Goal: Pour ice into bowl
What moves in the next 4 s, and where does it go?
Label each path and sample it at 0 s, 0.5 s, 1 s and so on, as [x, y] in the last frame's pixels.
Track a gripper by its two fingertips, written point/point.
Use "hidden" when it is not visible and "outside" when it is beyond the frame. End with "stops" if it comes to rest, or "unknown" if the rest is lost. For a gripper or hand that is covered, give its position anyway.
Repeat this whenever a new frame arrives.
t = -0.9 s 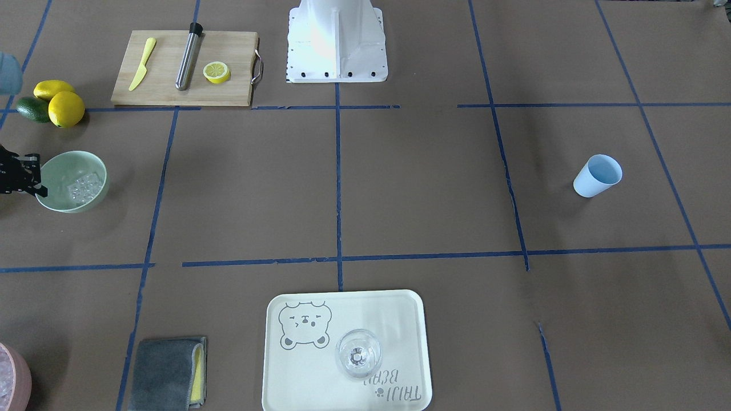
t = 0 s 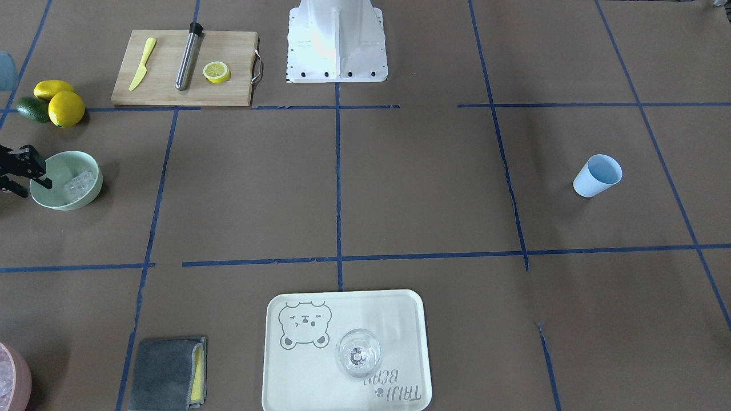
robot's right gripper: [48, 185]/[28, 192] [10, 180]/outside outside outside outside outside outside outside outside

